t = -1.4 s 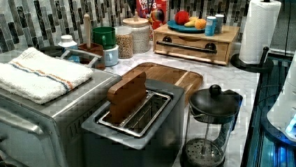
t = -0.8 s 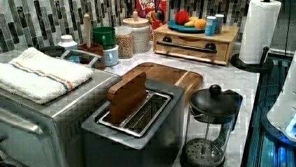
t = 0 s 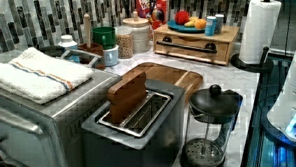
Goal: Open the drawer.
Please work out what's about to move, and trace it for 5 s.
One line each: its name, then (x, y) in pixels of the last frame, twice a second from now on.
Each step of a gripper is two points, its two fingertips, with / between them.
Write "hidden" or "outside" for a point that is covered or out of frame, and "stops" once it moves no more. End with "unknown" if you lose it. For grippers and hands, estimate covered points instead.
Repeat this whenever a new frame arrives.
black robot gripper: (151, 17)/(166, 13) (157, 27)/(171, 23) (164, 33)/(175, 28) (168, 37)/(177, 31) (168, 44)/(176, 38) (169, 44)/(177, 38) (170, 44)/(178, 38) (170, 44)/(179, 38) (173, 49)/(181, 43) (175, 56)/(183, 49) (172, 56)/(183, 50)

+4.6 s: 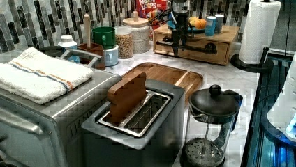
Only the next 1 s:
black robot gripper: (176, 57)/(183, 50) (172, 56)/(183, 50) (165, 61)/(177, 55)

